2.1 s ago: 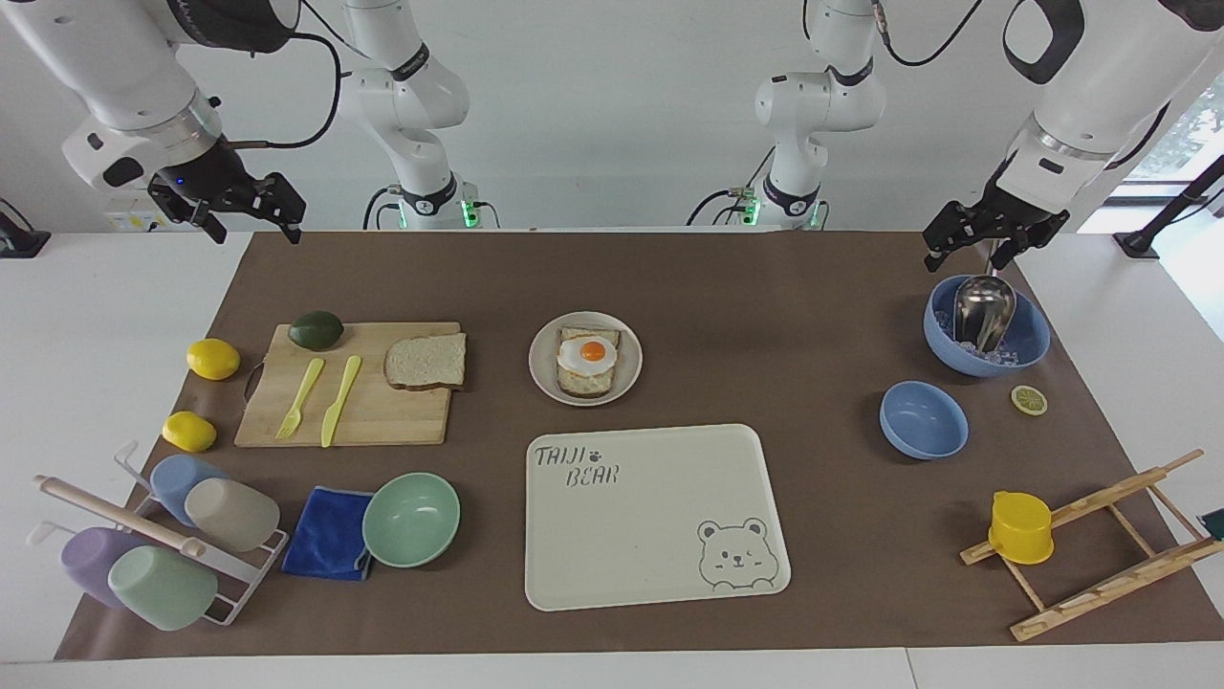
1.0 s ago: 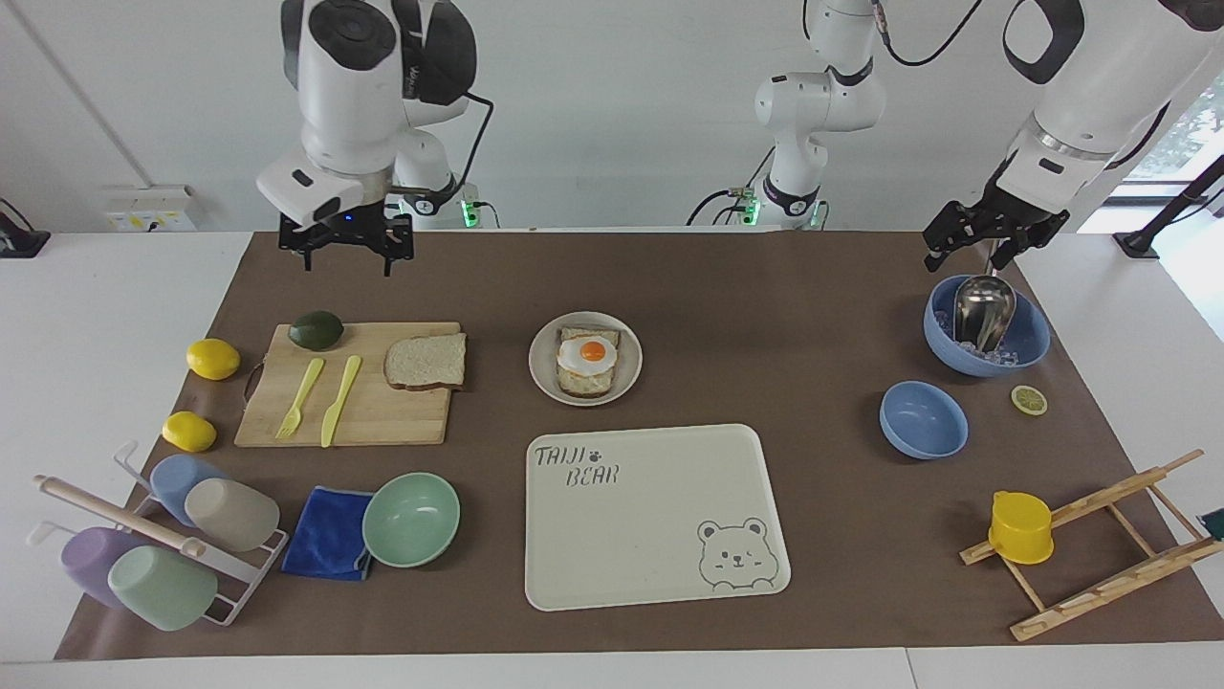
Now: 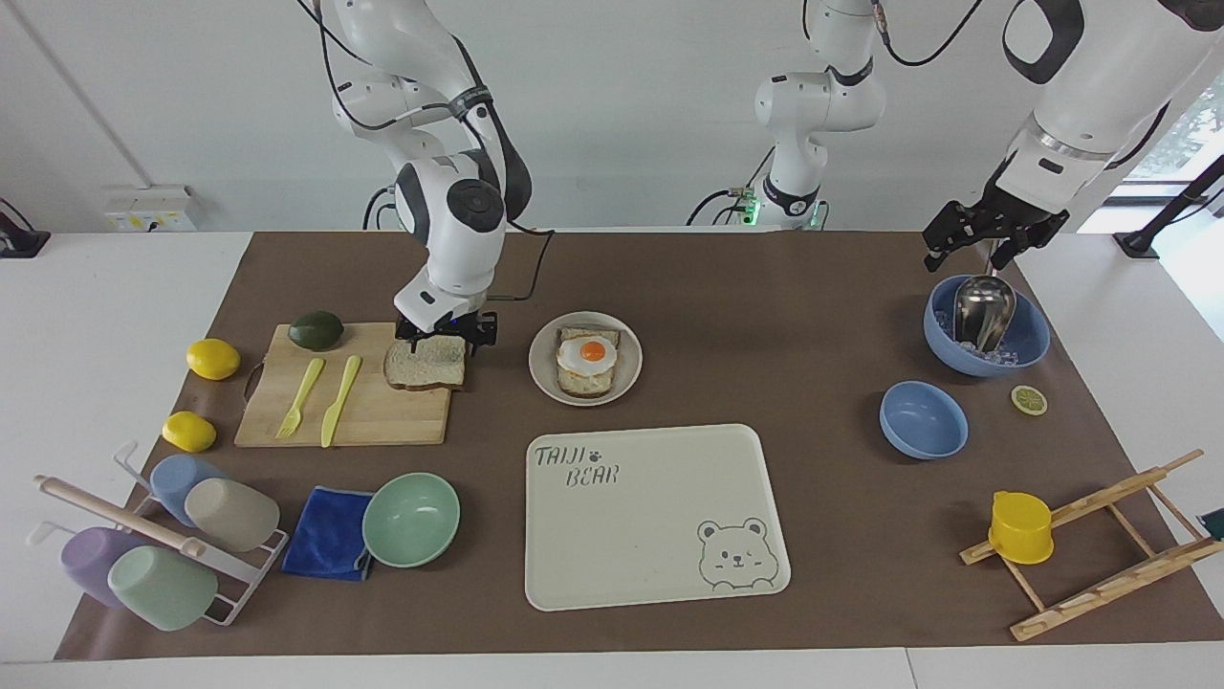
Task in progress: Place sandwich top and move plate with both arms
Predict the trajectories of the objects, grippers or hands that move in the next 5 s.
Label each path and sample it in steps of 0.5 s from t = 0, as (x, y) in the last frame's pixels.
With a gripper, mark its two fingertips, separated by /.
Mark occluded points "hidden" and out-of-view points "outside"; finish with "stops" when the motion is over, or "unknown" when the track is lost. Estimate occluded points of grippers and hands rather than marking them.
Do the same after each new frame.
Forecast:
bread slice: (426, 362) (426, 362) (426, 362) (426, 362) (426, 362) (425, 362) (425, 361) (453, 354) (539, 335) (562, 341) (567, 341)
robot's right gripper: (415, 349)/(469, 353) (418, 353)/(470, 356) (421, 352)/(472, 355) (422, 350)/(472, 353) (423, 352)/(473, 353) (434, 353)/(461, 355) (443, 350)/(452, 350) (472, 328)/(481, 329) (554, 308)/(562, 309) (572, 321)/(579, 322) (575, 321)/(582, 322)

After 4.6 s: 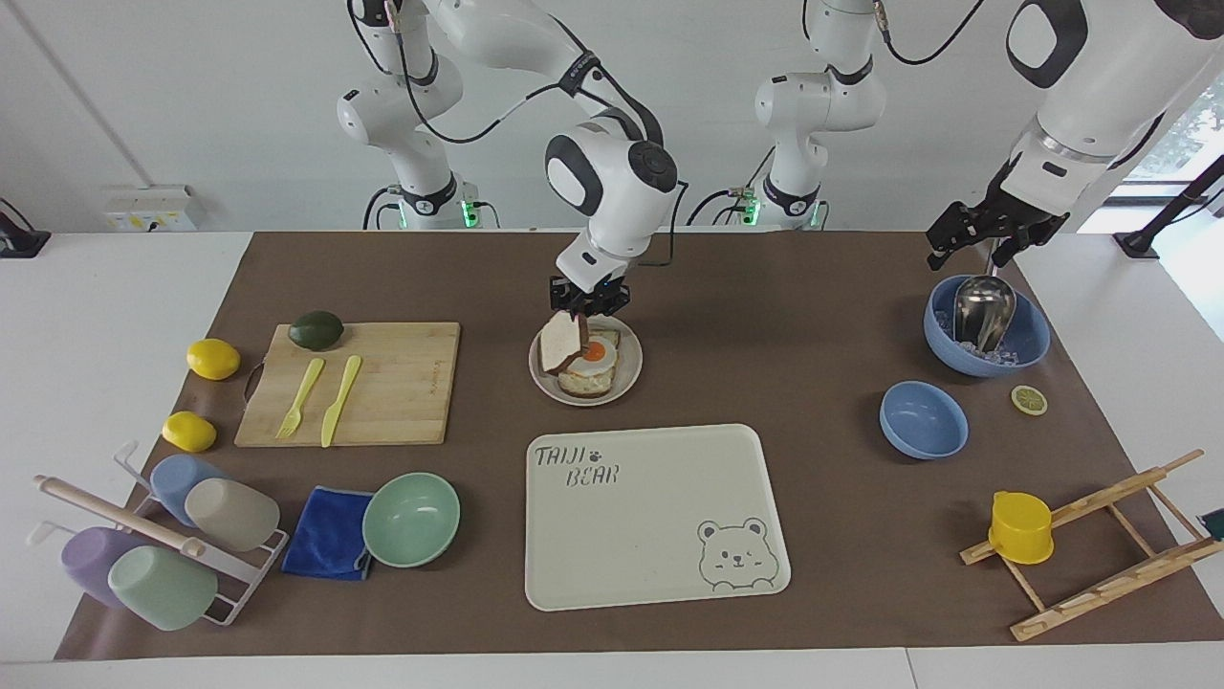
robot's left gripper: (939, 267)/(999, 264) (937, 271)/(996, 268) (937, 270)/(996, 267) (936, 270)/(995, 267) (936, 270)/(995, 268) (936, 271)/(995, 268) (922, 288)/(978, 283) (792, 338)/(841, 333) (665, 358)/(712, 357) (633, 362)/(679, 363) (630, 361)/(667, 363)
robot's right gripper: (572, 321)/(579, 322) (576, 320)/(583, 321) (580, 319)/(587, 320) (588, 328)/(596, 328) (598, 338)/(612, 339) (597, 342)/(636, 343) (534, 318)/(593, 320) (394, 273)/(461, 276) (307, 248)/(376, 250) (275, 239)/(343, 244) (264, 229)/(331, 232)

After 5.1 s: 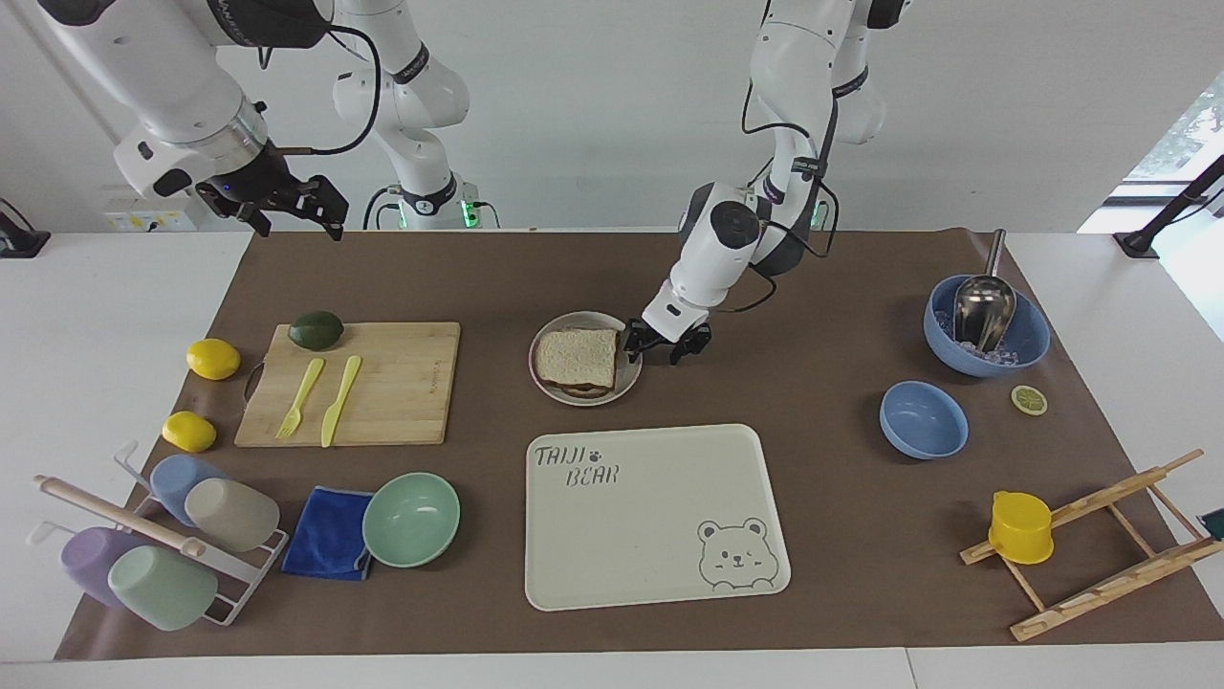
bread slice: (578, 358) (578, 358) (579, 360) (581, 365) (616, 385) (654, 420) (650, 478) (628, 511) stops
round white plate: (585, 358) (585, 358) (587, 360) (589, 363) (624, 378) (659, 410) (656, 467) (633, 502) stops
bread slice with fried egg: (587, 362) (587, 362) (589, 363) (589, 368) (620, 384) (655, 415) (652, 471) (629, 503) stops
robot's left gripper: (631, 361)/(663, 363) (626, 360)/(649, 362) (633, 363)/(642, 363) (635, 362)/(637, 362) (675, 370)/(677, 370) (724, 409)/(726, 409) (705, 474)/(707, 473) (686, 482)/(688, 481) (688, 484)/(715, 476) (802, 447)/(843, 430) (885, 369)/(934, 353)
robot's right gripper: (254, 226)/(321, 227) (259, 221)/(326, 222) (252, 232)/(319, 233) (246, 236)/(313, 237) stops

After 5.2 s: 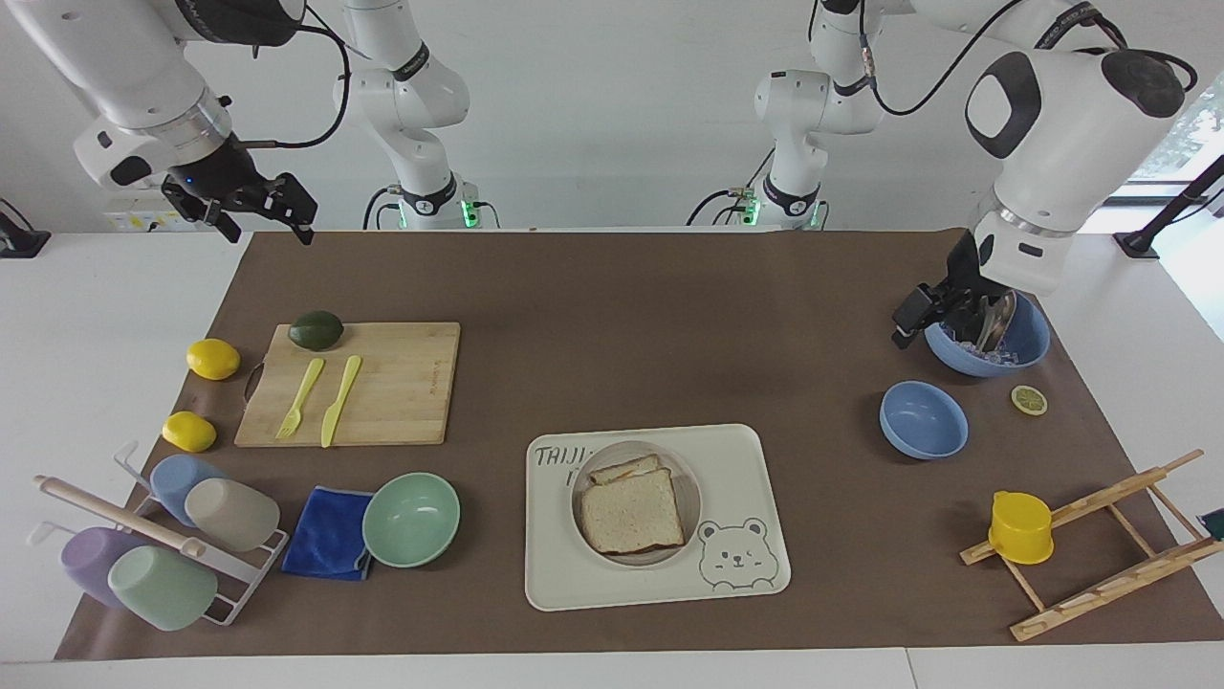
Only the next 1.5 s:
robot's left gripper: (907, 340)/(957, 324) (952, 246)/(1011, 244) (909, 250)/(971, 250) (927, 255)/(990, 253)

